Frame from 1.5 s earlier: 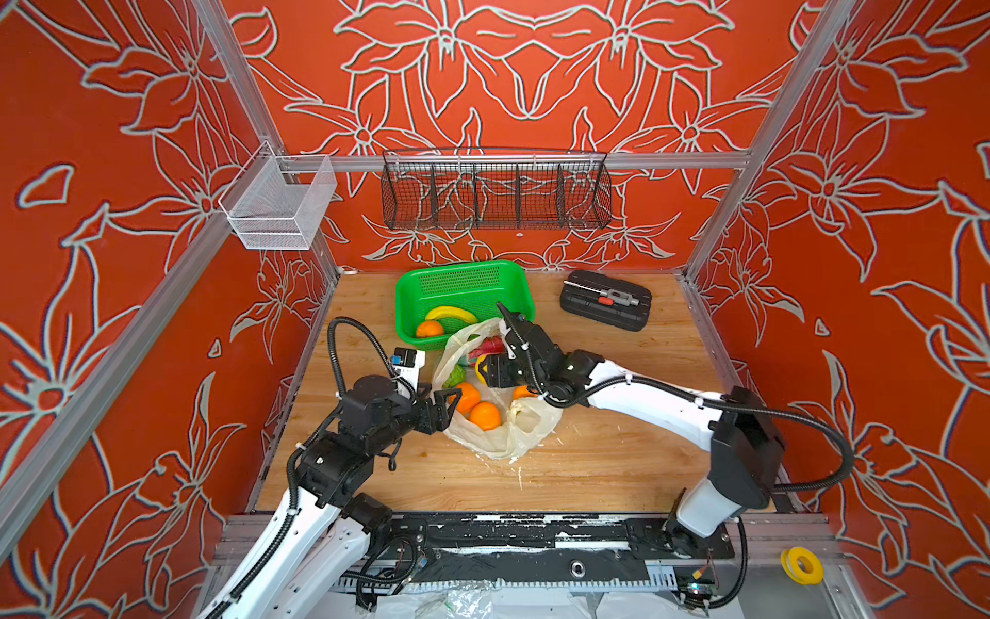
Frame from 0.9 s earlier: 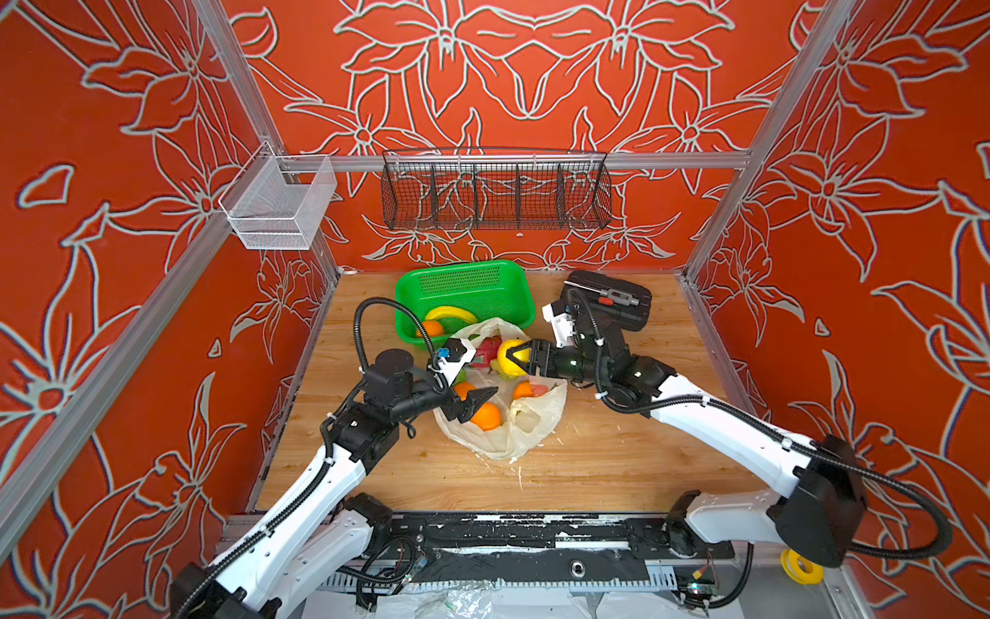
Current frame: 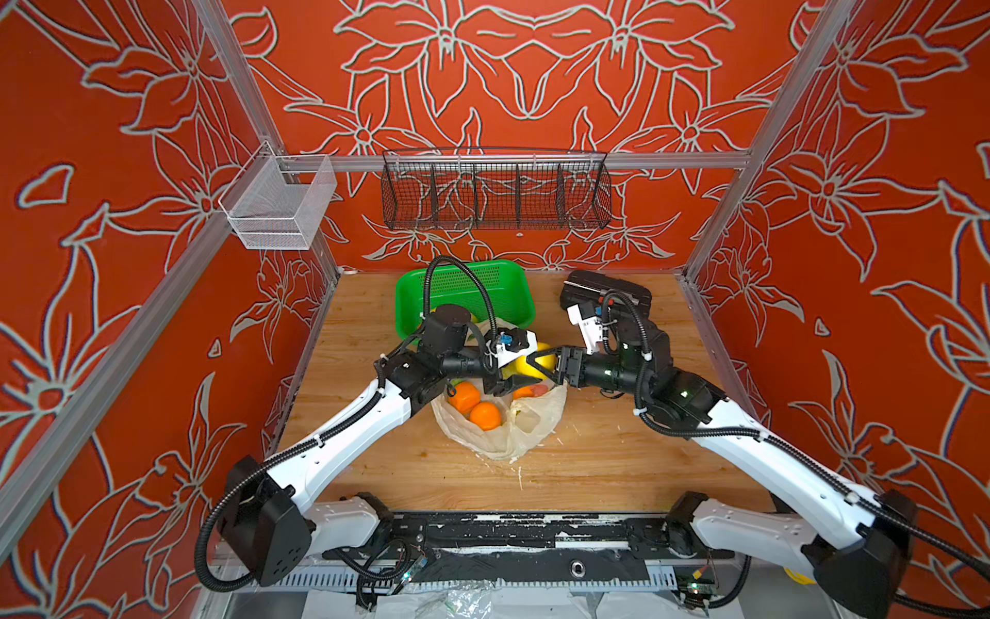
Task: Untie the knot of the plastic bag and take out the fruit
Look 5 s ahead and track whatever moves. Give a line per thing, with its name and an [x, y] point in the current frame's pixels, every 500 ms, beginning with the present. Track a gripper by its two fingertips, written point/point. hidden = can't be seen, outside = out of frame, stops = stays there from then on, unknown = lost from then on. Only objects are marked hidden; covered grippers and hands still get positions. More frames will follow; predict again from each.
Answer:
yellow lemon: [534, 361] [510, 330] [487, 300] [450, 295] [425, 296] [427, 302] [431, 306] stops
left gripper: [535, 344]/[537, 379] [509, 314]/[517, 347] [483, 284]/[497, 314] [451, 284]/[465, 304] [438, 282]/[447, 300] [440, 285]/[446, 302] [438, 280]/[445, 297] [435, 272]/[442, 288] [436, 297]/[442, 311] [441, 342]/[443, 356] [445, 387]/[445, 400]
right gripper: [526, 357]/[535, 368] [539, 357]/[549, 371] [551, 356]/[562, 374] [554, 358]/[565, 376] [554, 359]/[565, 376] [559, 363]/[568, 380] [560, 364]/[569, 381] [560, 364]/[569, 381] [542, 369]/[551, 387] [511, 378]/[520, 398] [481, 386]/[489, 409]

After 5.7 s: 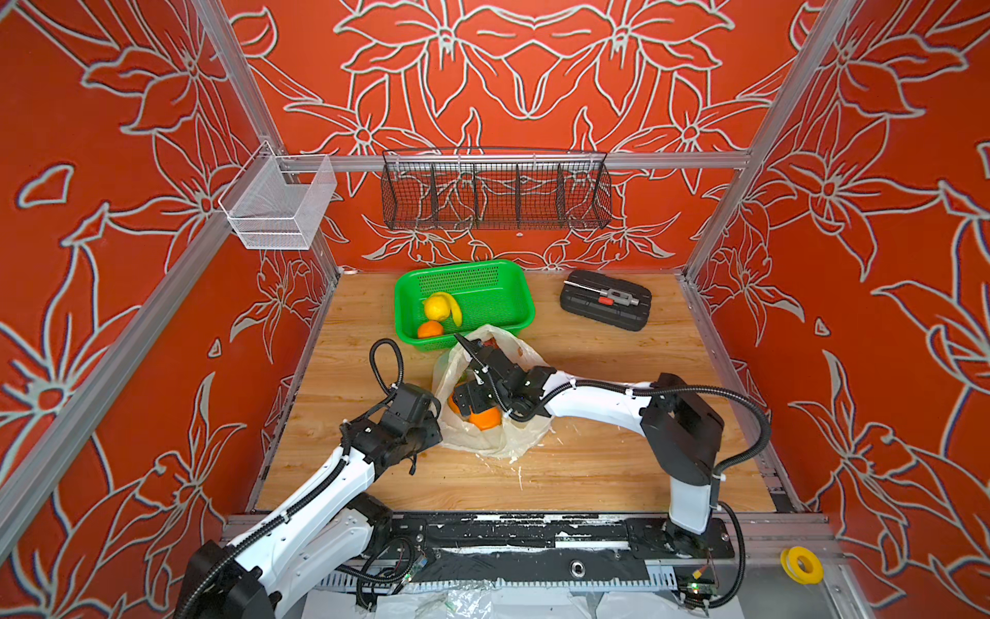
orange: [464, 399] [463, 399] [466, 398] [472, 384] [496, 365] [526, 354] [531, 359] [527, 361] [518, 347] [484, 296] [453, 289]
left gripper: [438, 427]/[439, 436] [436, 426]/[438, 435] [441, 424]/[442, 433] [450, 398]/[449, 413] [457, 377]/[472, 386] [479, 359]/[505, 396] [504, 351]/[526, 392] [526, 347]/[534, 379] [515, 332]/[525, 363] [478, 280]/[495, 306] [455, 279]/[463, 299]
right gripper: [453, 392]/[463, 415] [449, 393]/[459, 418] [455, 392]/[466, 416] [461, 382]/[475, 403] [484, 365]/[497, 383] [515, 354]/[526, 372] [521, 358]/[532, 374] [521, 361]/[531, 376] [525, 356]/[535, 378] [535, 359]/[548, 378] [535, 359]/[548, 378]

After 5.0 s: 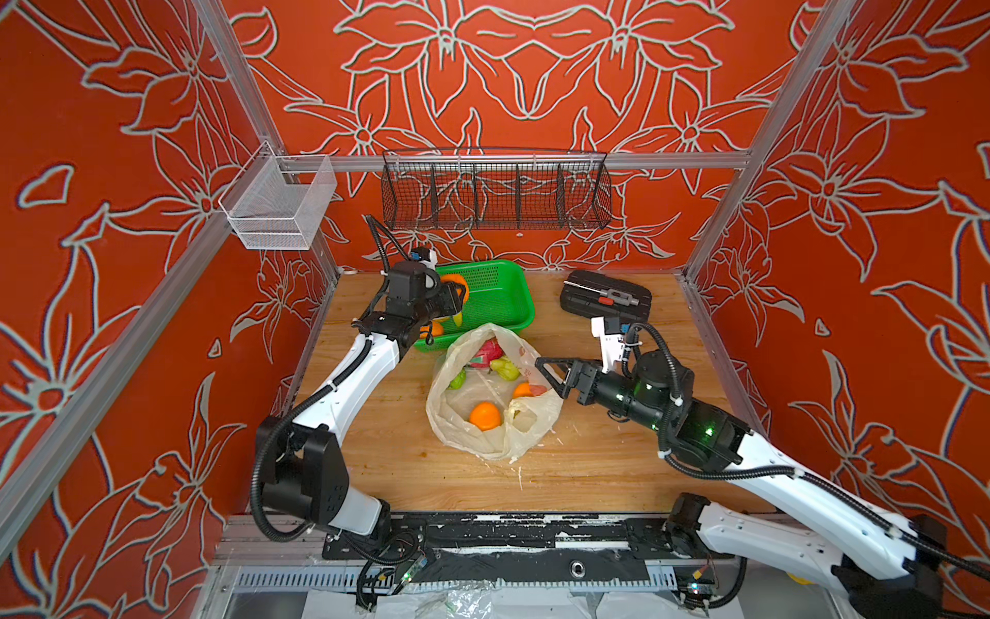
orange: [453, 289] [447, 291] [455, 289] [450, 293] [444, 297] [445, 303] [455, 317] stops
left gripper: [455, 279]/[463, 299] [450, 279]/[456, 297] [459, 275]/[459, 294] [452, 278]/[450, 297] [446, 280]/[447, 298] [433, 286]/[437, 305] [444, 327]/[459, 334] [466, 398]/[464, 416] [463, 430]/[461, 444] [460, 443]/[459, 456] [459, 446]/[459, 458]
right gripper: [535, 359]/[548, 378] [535, 359]/[548, 378] [540, 361]/[551, 379] [544, 363]/[555, 380] [544, 364]/[555, 381] [533, 367]/[544, 386] [497, 373]/[509, 393] [481, 387]/[493, 404] [487, 418]/[500, 439] [481, 409]/[494, 430] [473, 402]/[486, 423]

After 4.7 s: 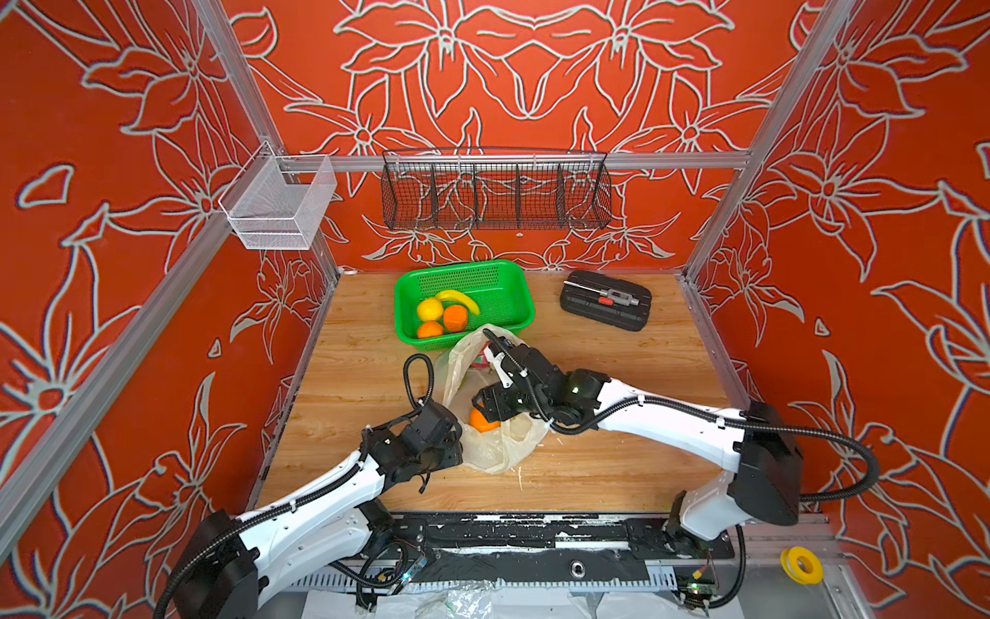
orange: [484, 418] [484, 417] [483, 416] [487, 410] [510, 386] [532, 362] [538, 365] [537, 370] [537, 370] [539, 366] [506, 325]
left gripper: [459, 446]/[459, 458] [459, 446]/[459, 458] [458, 446]/[458, 458] [458, 440]/[460, 452] [460, 409]/[473, 419] [463, 379]/[486, 387] [490, 364]/[518, 407] [524, 351]/[540, 398] [533, 354]/[540, 389] [536, 351]/[541, 383] [501, 310]/[512, 338]
right gripper: [473, 401]/[487, 421] [472, 404]/[485, 425] [471, 406]/[483, 429] [474, 404]/[485, 427] [496, 383]/[507, 404] [517, 362]/[529, 381] [521, 362]/[534, 379] [523, 367]/[534, 384] [524, 367]/[535, 384] [532, 366]/[544, 384] [542, 367]/[553, 385]

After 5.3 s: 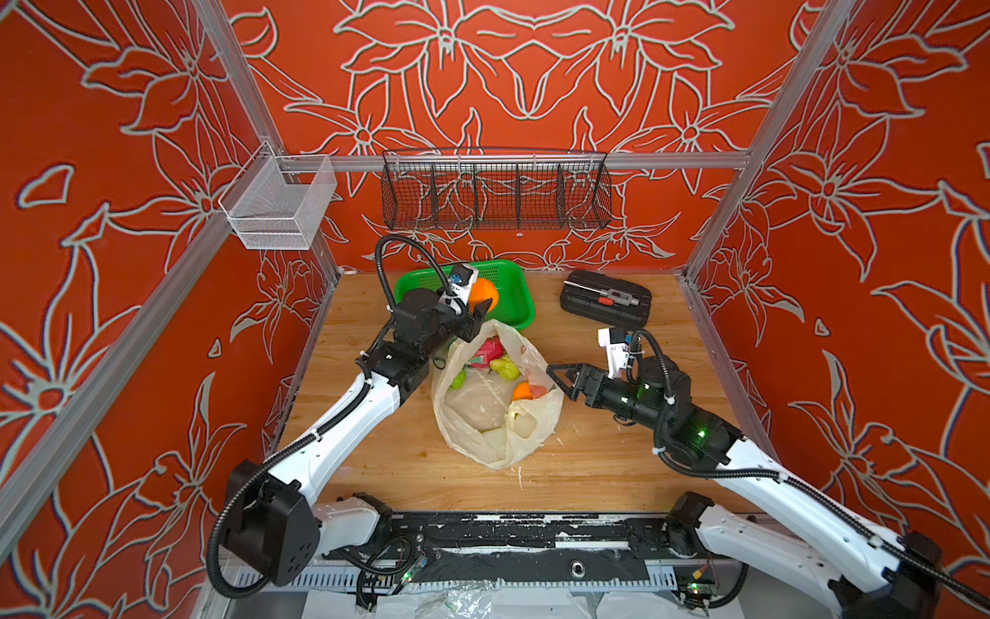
orange: [481, 296] [452, 294] [447, 308] [450, 321] [453, 325] stops
left gripper: [473, 280]/[490, 305] [449, 283]/[461, 305] [452, 296]/[459, 317] [453, 303]/[461, 319] [450, 294]/[460, 306] [447, 285]/[459, 292] [468, 339]/[482, 349] [470, 379]/[469, 399] [474, 392]/[471, 409] [489, 400]/[485, 413] [492, 401]/[486, 413]
right gripper: [548, 368]/[558, 385] [548, 370]/[558, 387] [549, 370]/[560, 387] [552, 371]/[563, 388] [552, 372]/[563, 389] [552, 373]/[563, 390] [527, 382]/[539, 399] [495, 395]/[509, 413] [514, 410]/[523, 432] [535, 427]/[543, 449] [518, 411]/[527, 435]

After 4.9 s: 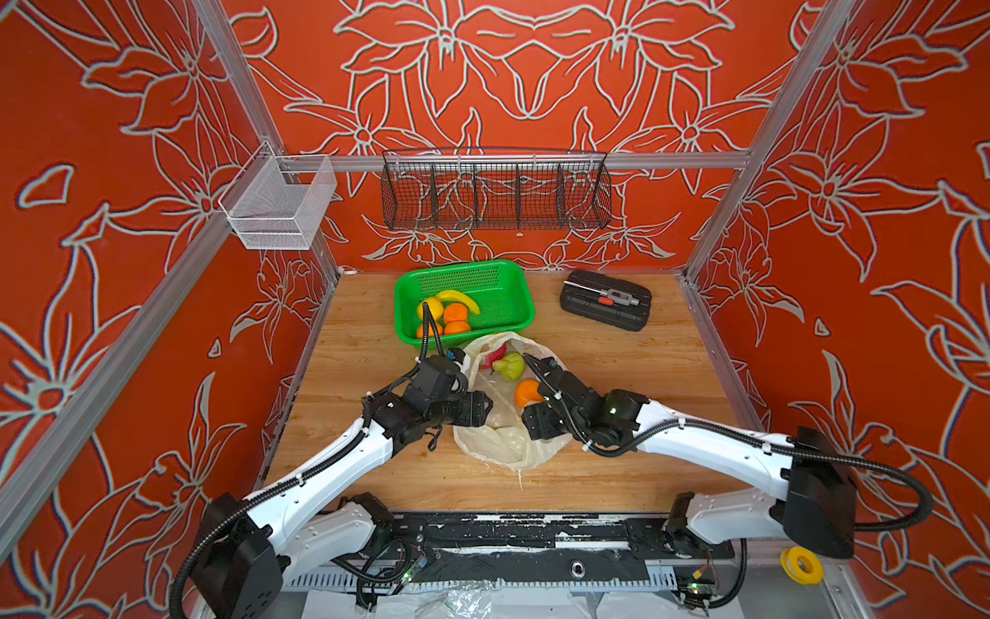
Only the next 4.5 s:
orange: [529, 395] hidden hidden [521, 399] [523, 391] [519, 376] [527, 367] [541, 361] [557, 353] [558, 353]
left gripper: [492, 401]/[486, 413] [492, 401]/[486, 413] [487, 402]/[483, 415] [487, 402]/[483, 415] [489, 400]/[484, 412] [481, 398]/[491, 405] [496, 377]/[518, 397] [523, 349]/[551, 390] [548, 337]/[568, 383] [548, 334]/[569, 376]
right gripper: [523, 415]/[532, 438] [497, 398]/[506, 421] [501, 393]/[512, 416] [504, 388]/[515, 410] [508, 384]/[518, 404] [506, 372]/[517, 391] [514, 359]/[526, 379] [532, 349]/[542, 369] [552, 342]/[562, 364] [554, 342]/[563, 364]

